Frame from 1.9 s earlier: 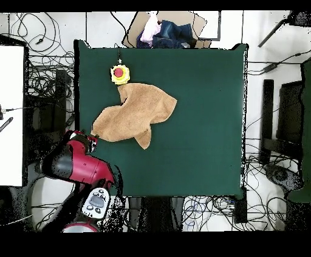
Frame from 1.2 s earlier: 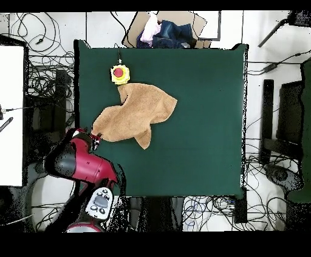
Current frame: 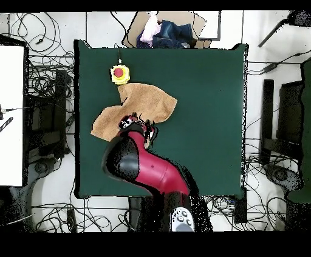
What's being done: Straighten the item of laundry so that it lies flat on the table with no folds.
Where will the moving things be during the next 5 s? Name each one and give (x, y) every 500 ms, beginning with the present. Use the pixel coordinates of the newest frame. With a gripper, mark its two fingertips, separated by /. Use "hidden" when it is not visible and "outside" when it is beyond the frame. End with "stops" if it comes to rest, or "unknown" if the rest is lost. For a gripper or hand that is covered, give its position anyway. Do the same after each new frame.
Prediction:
gripper: (139, 113)/(148, 118) (123, 117)/(133, 121) (145, 117)/(154, 122) (144, 116)/(153, 120) (147, 113)/(156, 117) (156, 115)/(165, 119) (160, 113)/(168, 116) (160, 113)/(169, 117) (145, 118)/(155, 122) (138, 131)/(148, 134) (138, 139)/(148, 142)

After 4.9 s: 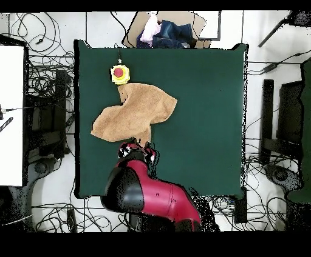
gripper: (138, 139)/(148, 142) (159, 132)/(169, 136) (169, 119)/(178, 124) (175, 103)/(185, 108) (179, 93)/(189, 98) (181, 87)/(191, 92) (177, 86)/(187, 90) (169, 88)/(179, 91) (170, 87)/(180, 90) (174, 81)/(184, 85) (175, 80)/(185, 84)

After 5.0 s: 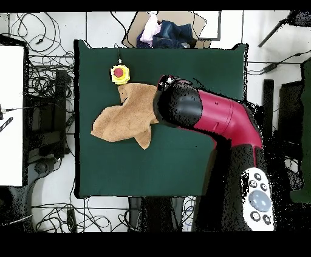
gripper: (175, 80)/(185, 84) (173, 84)/(183, 88) (171, 88)/(181, 91) (170, 90)/(179, 93) (170, 90)/(179, 93) (170, 90)/(179, 93) (165, 90)/(175, 93) (163, 93)/(172, 96) (158, 104)/(168, 107) (161, 108)/(172, 111) (171, 107)/(181, 111)

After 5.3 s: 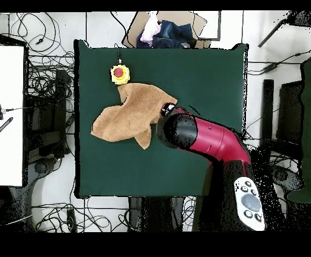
gripper: (174, 107)/(183, 111) (174, 112)/(183, 116) (173, 113)/(182, 117) (170, 112)/(179, 115) (160, 107)/(169, 110) (152, 98)/(161, 101) (149, 89)/(158, 92) (157, 75)/(166, 78) (171, 63)/(181, 66) (186, 56)/(196, 61) (187, 55)/(196, 60)

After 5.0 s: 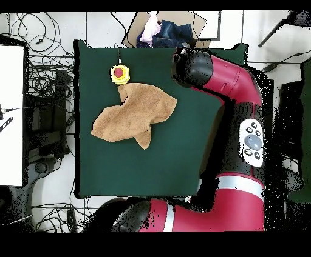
gripper: (187, 55)/(197, 59) (182, 59)/(191, 63) (176, 60)/(185, 63) (166, 71)/(176, 74) (161, 82)/(170, 85) (163, 81)/(173, 85) (168, 80)/(178, 84) (181, 62)/(191, 66) (186, 54)/(197, 57) (171, 85)/(182, 90) (164, 96)/(174, 101)

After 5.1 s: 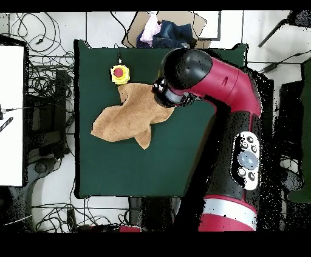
gripper: (164, 96)/(174, 101) (176, 74)/(186, 78) (178, 65)/(188, 69) (174, 67)/(183, 71) (176, 69)/(185, 72) (181, 59)/(191, 62) (185, 43)/(195, 47) (186, 41)/(197, 45) (181, 51)/(192, 55) (179, 58)/(189, 62) (179, 58)/(190, 61)

